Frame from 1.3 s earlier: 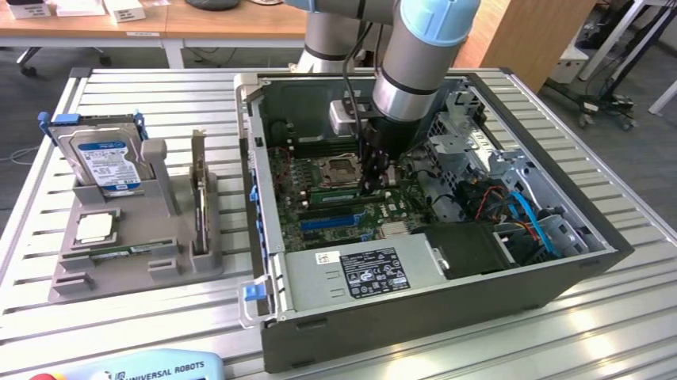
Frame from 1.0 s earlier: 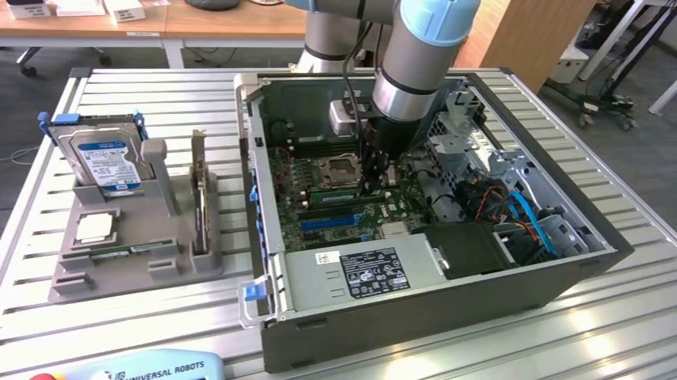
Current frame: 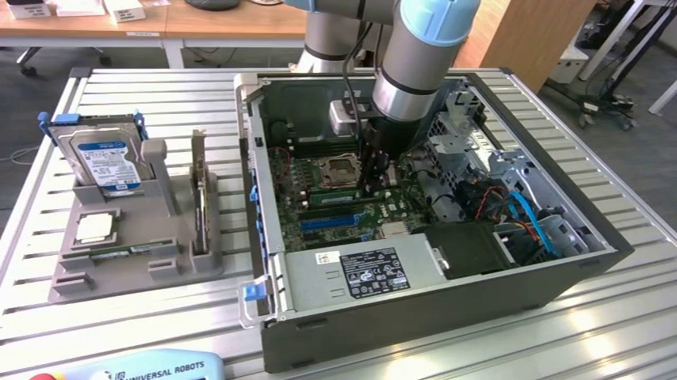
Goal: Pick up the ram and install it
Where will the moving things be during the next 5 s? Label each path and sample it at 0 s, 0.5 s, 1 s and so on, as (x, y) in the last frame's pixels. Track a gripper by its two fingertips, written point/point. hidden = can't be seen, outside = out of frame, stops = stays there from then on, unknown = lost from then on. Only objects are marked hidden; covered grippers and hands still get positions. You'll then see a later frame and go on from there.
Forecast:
gripper: (363, 188)/(365, 195) (363, 186)/(366, 193) (365, 180)/(368, 187) (367, 174)/(369, 181) (368, 171)/(370, 178) (368, 171)/(370, 178) (368, 171)/(370, 178) (368, 173)/(370, 177) (369, 175)/(369, 175) (370, 175)/(370, 175) (379, 174)/(379, 174)

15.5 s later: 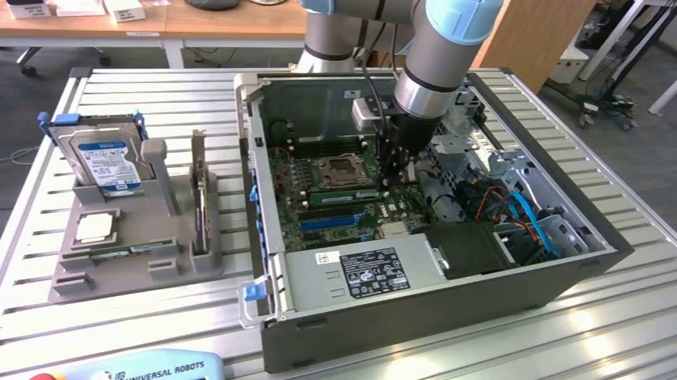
gripper: (381, 189)/(381, 189) (382, 186)/(382, 187) (383, 181)/(383, 181) (385, 178)/(385, 178) (385, 178)/(385, 178) (378, 178)/(378, 179) (366, 180)/(366, 180) (355, 181)/(355, 182) (347, 183)/(347, 183) (341, 184)/(341, 184) (335, 185)/(335, 185)

